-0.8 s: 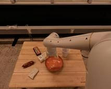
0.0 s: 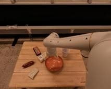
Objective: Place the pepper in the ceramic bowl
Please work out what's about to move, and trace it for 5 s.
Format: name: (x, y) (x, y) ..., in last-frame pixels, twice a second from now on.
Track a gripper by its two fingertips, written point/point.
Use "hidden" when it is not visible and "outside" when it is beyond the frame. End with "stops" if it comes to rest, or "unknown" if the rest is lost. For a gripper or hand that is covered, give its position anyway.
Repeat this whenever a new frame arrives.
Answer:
dark red pepper: (28, 64) (28, 64) (28, 64) (28, 64) (28, 64) (28, 64) (28, 64) (28, 64) (29, 64) (31, 64) (32, 61)
robot's right gripper: (45, 59)/(57, 58) (45, 59)/(57, 58) (45, 59)/(57, 58) (37, 59)/(50, 56) (29, 64)/(40, 57) (26, 67)/(35, 57) (20, 70)/(27, 59) (20, 68)/(27, 58) (23, 68)/(29, 58) (26, 66)/(30, 60) (29, 60)/(30, 59)

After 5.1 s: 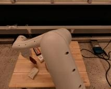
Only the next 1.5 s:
dark red pepper: (33, 60) (40, 56) (44, 55) (54, 56)
robot's right gripper: (30, 58)/(30, 58) (37, 54)/(37, 53) (41, 53)/(42, 52) (51, 53)/(56, 50)

